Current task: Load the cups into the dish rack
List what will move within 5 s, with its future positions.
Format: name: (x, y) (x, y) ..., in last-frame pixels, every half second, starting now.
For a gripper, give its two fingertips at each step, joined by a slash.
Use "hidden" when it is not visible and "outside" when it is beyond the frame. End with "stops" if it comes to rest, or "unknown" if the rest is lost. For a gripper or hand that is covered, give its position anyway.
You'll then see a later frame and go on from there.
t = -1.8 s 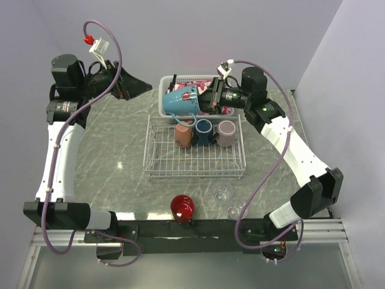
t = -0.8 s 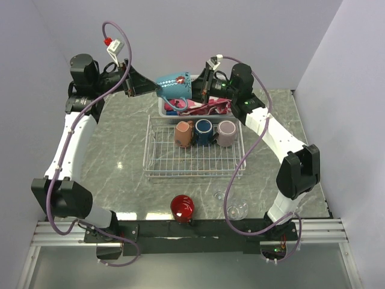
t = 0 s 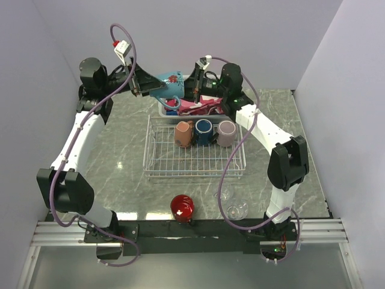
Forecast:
light blue flowered mug: (168, 87) (165, 86) (164, 87) (161, 97) (158, 117) (161, 128) (164, 130) (166, 134) stops
robot's left gripper: (165, 88)/(166, 84) (169, 86)/(169, 83) (170, 87)/(171, 84) (158, 78)/(162, 76) (153, 118)/(166, 122) (156, 122)/(170, 129) (157, 127)/(171, 133) (160, 132)/(174, 138) (158, 128)/(174, 136) (157, 103)/(175, 110) (152, 98)/(168, 107)
robot's right gripper: (169, 92)/(170, 93) (165, 91)/(165, 92) (165, 92)/(165, 93) (191, 94)/(192, 101) (211, 100)/(213, 106) (220, 112)/(222, 118) (224, 115)/(226, 121) (224, 116)/(226, 121) (223, 118)/(225, 124) (222, 123)/(226, 129) (203, 173)/(213, 171)

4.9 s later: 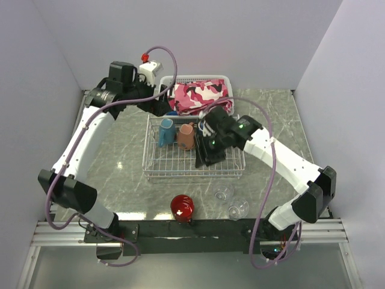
red mug: (182, 208) (182, 208) (182, 208) (182, 208) (182, 208) (180, 207) (185, 183) (197, 126) (191, 109) (188, 90) (191, 85)
robot's left gripper: (154, 100)/(170, 109) (147, 101)/(163, 109) (133, 112)/(150, 124) (125, 128)/(144, 140) (126, 129)/(145, 141) (127, 125)/(146, 137) (129, 118)/(148, 129) (156, 101)/(167, 107) (167, 96)/(172, 99) (172, 98)/(177, 99) (175, 94)/(179, 95)
robot's right gripper: (197, 166)/(207, 164) (205, 176)/(213, 172) (202, 196)/(210, 190) (187, 202)/(195, 196) (185, 204)/(191, 199) (188, 205)/(188, 205) (180, 178)/(181, 178) (202, 129)/(202, 129) (198, 106)/(198, 106) (192, 93)/(193, 94) (194, 88)/(194, 88)

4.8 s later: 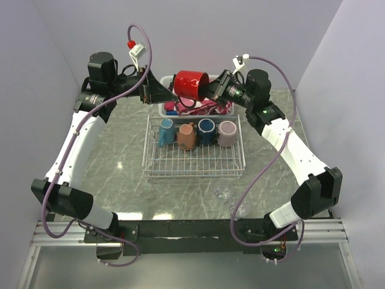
red mug: (191, 86) (191, 83) (187, 82) (186, 71) (188, 63) (185, 69) (186, 84) (207, 132) (220, 150) (225, 151) (226, 153)
robot's left gripper: (173, 97)/(178, 97) (177, 93)/(182, 94) (184, 100)/(189, 100) (193, 89)/(193, 82) (193, 84)/(192, 82) (183, 86)/(183, 85) (188, 108)/(189, 109) (190, 144)/(191, 146) (208, 156)/(208, 158) (213, 157)/(213, 159) (214, 161)/(214, 163)
robot's right gripper: (196, 90)/(196, 90) (196, 86)/(196, 86) (191, 84)/(191, 85) (187, 77)/(187, 77) (189, 68)/(189, 69) (198, 87)/(200, 89) (230, 99)/(232, 101) (244, 108)/(247, 110) (245, 114)/(248, 116) (248, 119)/(250, 121) (249, 118)/(252, 120)

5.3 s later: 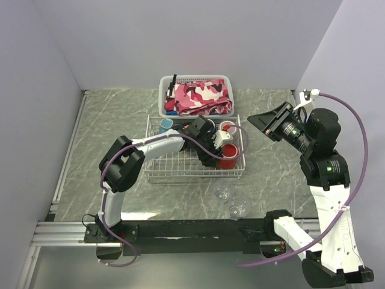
clear glass cup: (239, 208) (239, 208) (239, 208) (239, 208) (239, 208) (239, 208) (238, 209) (220, 184) (212, 148) (187, 103) (182, 90)
robot's left gripper: (213, 159)/(216, 166) (208, 131)/(214, 145) (172, 97)/(182, 113) (171, 106)/(182, 120) (166, 108)/(178, 120) (163, 107)/(175, 119) (160, 106)/(173, 118) (167, 97)/(179, 108) (177, 80)/(181, 81) (173, 85)/(173, 80) (180, 88)/(180, 85)
robot's right gripper: (249, 117)/(252, 119) (249, 126)/(254, 129) (242, 189)/(252, 194) (235, 212)/(247, 213) (225, 205)/(237, 204) (219, 209)/(229, 207) (227, 212)/(227, 212) (211, 169)/(211, 169) (210, 135)/(210, 136) (188, 90)/(188, 90) (188, 86)/(188, 86)

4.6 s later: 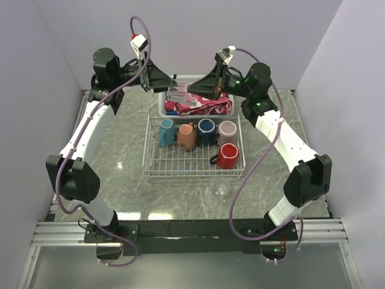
clear glass cup: (182, 94) (182, 89) (182, 87) (184, 87) (198, 107) (197, 134) (199, 138) (199, 132) (194, 146) (198, 153) (199, 152)
robot's left gripper: (177, 87)/(176, 83) (180, 88)/(180, 85) (183, 88)/(183, 86) (180, 78)/(184, 79) (192, 107)/(199, 118) (196, 126)/(202, 139) (196, 127)/(201, 141) (197, 117)/(203, 131) (192, 141)/(195, 154) (196, 147)/(199, 159) (198, 146)/(202, 158)
robot's right gripper: (188, 88)/(188, 89) (188, 86)/(188, 86) (187, 84)/(187, 85) (194, 87)/(196, 95) (236, 110)/(244, 115) (239, 123)/(249, 130) (238, 125)/(248, 132) (236, 131)/(245, 138) (235, 132)/(244, 139) stops

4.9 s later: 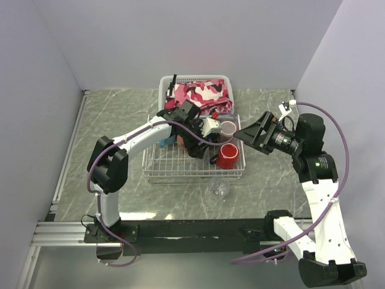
clear glass cup: (219, 188) (219, 188) (219, 188) (219, 188) (219, 188) (219, 188) (217, 191) (216, 192) (202, 148) (190, 127) (181, 118)
robot's left gripper: (198, 145)/(202, 157) (198, 148)/(202, 161) (195, 135)/(201, 152) (163, 108)/(176, 125) (153, 123)/(167, 136) (152, 123)/(167, 134) (150, 118)/(166, 129) (151, 116)/(166, 128) (153, 103)/(163, 107) (162, 115)/(160, 109) (166, 121)/(162, 116)
robot's right gripper: (235, 133)/(245, 141) (236, 141)/(249, 148) (233, 157)/(247, 162) (206, 187)/(223, 183) (209, 192)/(223, 187) (202, 194)/(215, 189) (205, 200)/(212, 196) (209, 196)/(209, 196) (187, 141)/(187, 141) (192, 131)/(192, 131) (182, 116)/(182, 116)

